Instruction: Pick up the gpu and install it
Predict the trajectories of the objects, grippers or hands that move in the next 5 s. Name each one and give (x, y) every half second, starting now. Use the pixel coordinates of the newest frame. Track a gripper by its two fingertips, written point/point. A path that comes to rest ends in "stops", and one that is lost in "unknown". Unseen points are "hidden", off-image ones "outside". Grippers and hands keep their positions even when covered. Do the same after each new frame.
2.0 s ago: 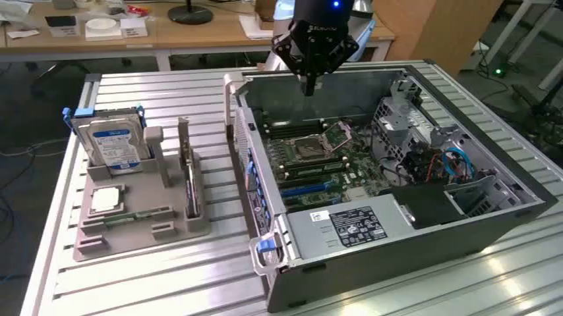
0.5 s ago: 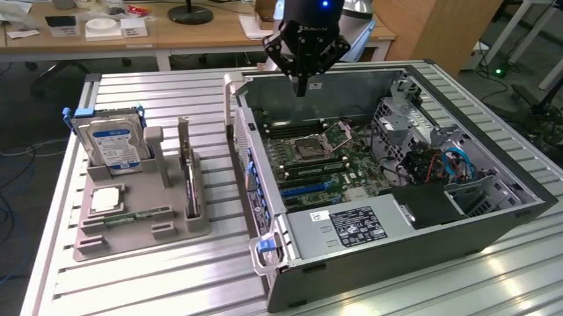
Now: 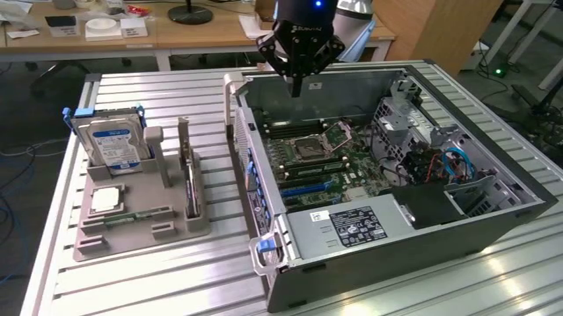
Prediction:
gripper: (293, 95)/(293, 95) (288, 95)/(288, 95) (282, 96)/(282, 96) (278, 96)/(278, 96) (274, 96)/(274, 96) (269, 97)/(269, 97) (264, 97)/(264, 97) (259, 98)/(259, 98) (253, 98)/(253, 98) (249, 99)/(248, 99) (244, 99)/(244, 99)

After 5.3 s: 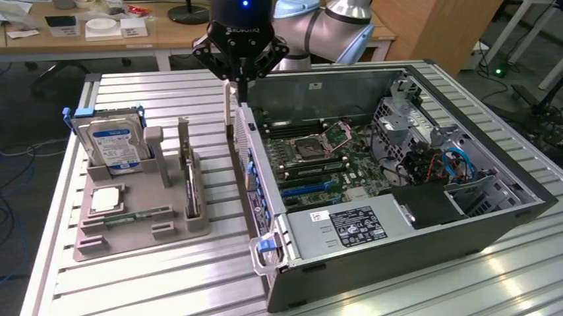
gripper: (242, 100)/(241, 100) (236, 100)/(236, 100) (232, 101)/(232, 101) (227, 101)/(227, 101) (223, 102)/(222, 102) (218, 102)/(218, 102) (214, 102)/(214, 102) (209, 103)/(209, 103) (205, 103)/(205, 103) (200, 104)/(200, 104) (196, 104)/(196, 104)

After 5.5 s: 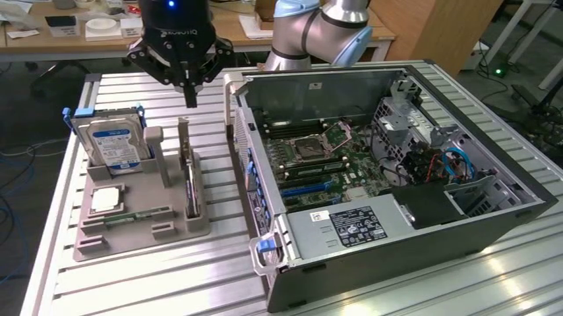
gripper: (192, 105)/(191, 105) (188, 105)/(188, 105) (183, 106)/(183, 106) (178, 106)/(178, 106) (173, 107)/(173, 107) (169, 107)/(169, 107) (169, 107)/(169, 107) (169, 107)/(169, 107) (169, 107)/(169, 107) (176, 107)/(162, 108) (182, 106)/(155, 108)

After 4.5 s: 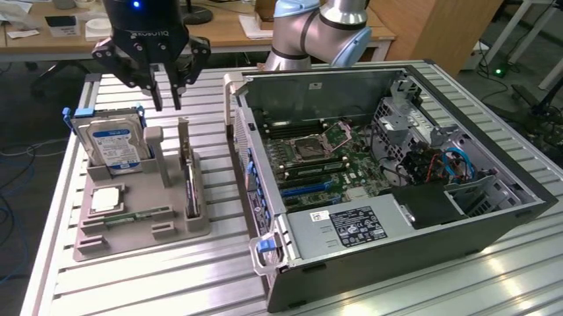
gripper: (176, 107)/(162, 108) (182, 106)/(155, 108) (188, 104)/(148, 107) (189, 103)/(145, 107) (190, 106)/(145, 110) (190, 108)/(146, 112) (190, 111)/(146, 115) (190, 112)/(147, 117) (190, 113)/(147, 118) (191, 115)/(148, 120) (191, 119)/(149, 123)

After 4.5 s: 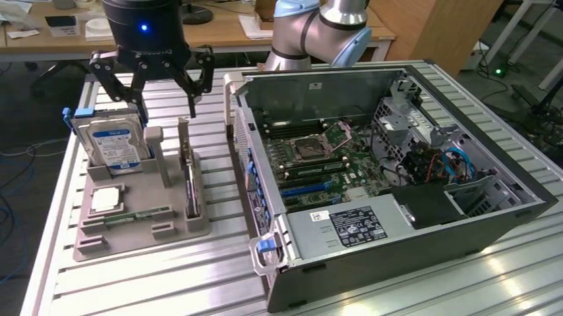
gripper: (191, 115)/(148, 120) (191, 119)/(149, 123) (192, 121)/(150, 126) (193, 123)/(152, 127) (195, 125)/(153, 130) (195, 127)/(154, 132) (197, 127)/(155, 133) (198, 128)/(157, 134) (200, 130)/(159, 135) (201, 131)/(161, 137) (203, 133)/(163, 139)

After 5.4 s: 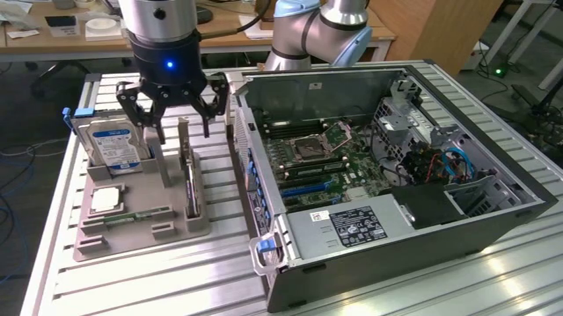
gripper: (204, 135)/(164, 140) (205, 137)/(166, 143) (206, 140)/(168, 146) (207, 143)/(168, 148) (208, 146)/(169, 152) (208, 150)/(170, 156) (207, 154)/(170, 159) (207, 157)/(170, 162) (208, 160)/(171, 166) (208, 164)/(172, 169) (208, 167)/(173, 172)

